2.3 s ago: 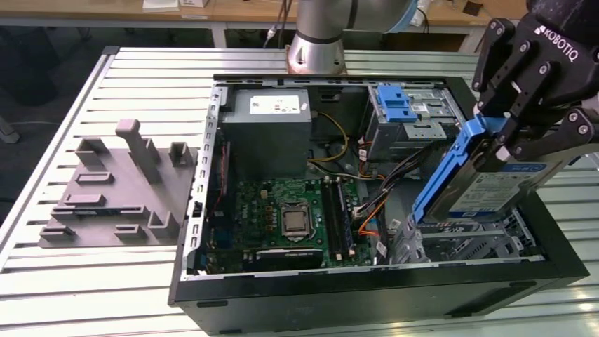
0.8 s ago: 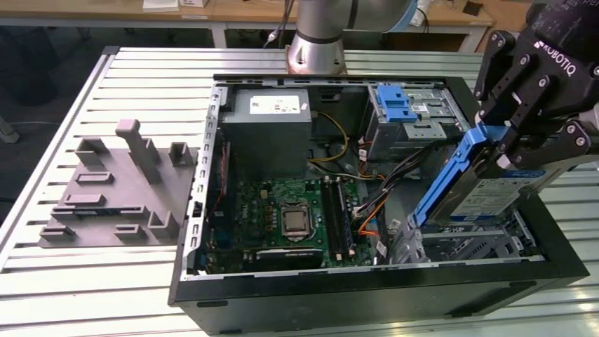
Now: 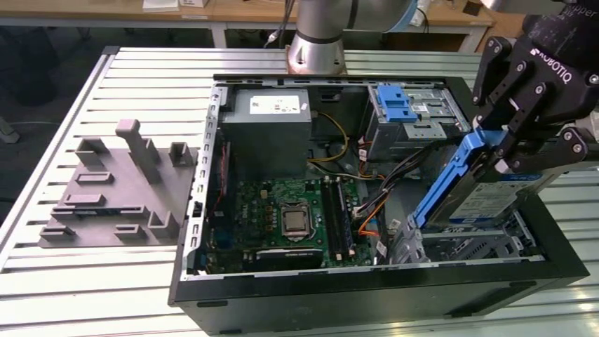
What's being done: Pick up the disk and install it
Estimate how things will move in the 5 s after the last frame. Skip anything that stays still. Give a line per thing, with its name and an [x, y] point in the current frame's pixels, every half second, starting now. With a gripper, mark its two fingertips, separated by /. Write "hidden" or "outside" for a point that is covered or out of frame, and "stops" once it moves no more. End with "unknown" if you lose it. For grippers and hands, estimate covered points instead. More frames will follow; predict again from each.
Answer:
hard drive in blue caddy: [488, 189] [485, 192] [482, 196] [480, 199] [477, 202] [474, 205] [472, 208] [470, 211] [467, 213] [465, 216] [463, 218]
gripper: [473, 154]/[484, 175] [470, 157]/[481, 179] [467, 162]/[478, 183] [464, 166]/[474, 187] [461, 170]/[471, 191] [458, 174]/[468, 195] [455, 179]/[464, 199] [452, 183]/[461, 203] [449, 186]/[458, 207] [447, 189]/[455, 210] [444, 192]/[453, 213]

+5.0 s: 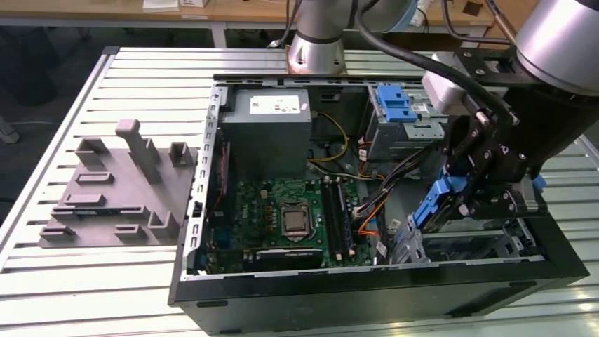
hard drive in blue caddy: [463, 218] [462, 219] [461, 221] [459, 224] [456, 227] [453, 230] [450, 233] [447, 236] stops
gripper: [444, 192]/[453, 213] [443, 194]/[451, 214] [443, 194]/[451, 214] [441, 197]/[449, 217] [439, 200]/[447, 220] [439, 197]/[449, 223] [439, 198]/[448, 222] [441, 205]/[445, 214] stops

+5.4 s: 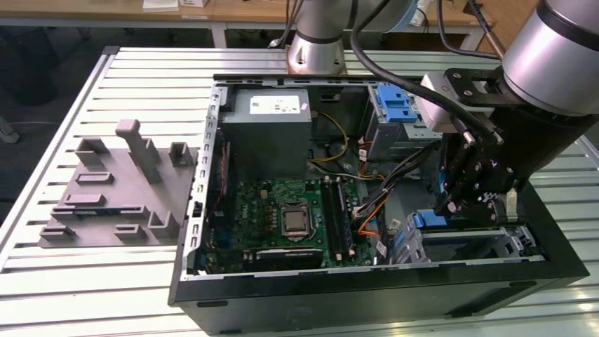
gripper: [443, 210]/[443, 210] [452, 209]/[452, 210] [466, 209]/[466, 209] [469, 208]/[469, 209] [473, 204]/[473, 205] [479, 201]/[479, 202] [487, 198]/[487, 198] [488, 194]/[489, 194] [490, 189]/[491, 189] [491, 185]/[491, 185] [487, 180]/[487, 180]

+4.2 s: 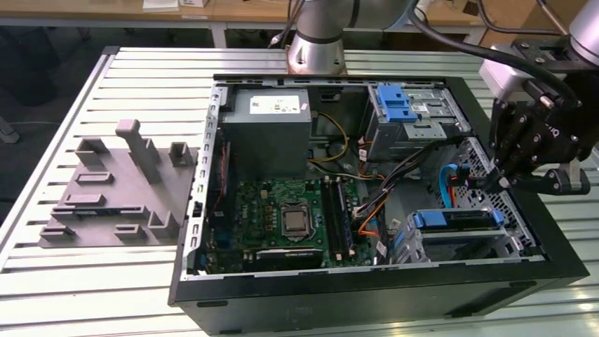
black power connector with colored wires: [459, 181] [459, 181] [459, 181] [459, 181] [459, 181] [459, 181] [459, 181] [459, 181] [459, 181] [460, 182] [468, 189]
gripper: [491, 187]/[491, 188] [490, 182]/[490, 183] [485, 179]/[486, 179] [485, 179]/[485, 180] [484, 178]/[485, 180] [479, 175]/[482, 181] [475, 174]/[480, 184] [473, 175]/[478, 185] [474, 178]/[477, 183] [474, 179]/[476, 183] [473, 183]/[475, 187]

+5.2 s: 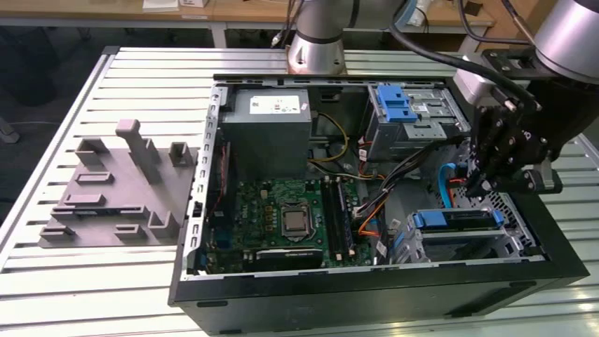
black power connector with colored wires: [471, 192] [473, 197] [474, 200] [474, 203] [474, 206] [474, 208] [474, 210] stops
gripper: [474, 187]/[476, 191] [476, 194]/[478, 199] [474, 195]/[476, 200] [472, 199]/[474, 203] [472, 201]/[474, 205] [474, 202]/[476, 207] stops

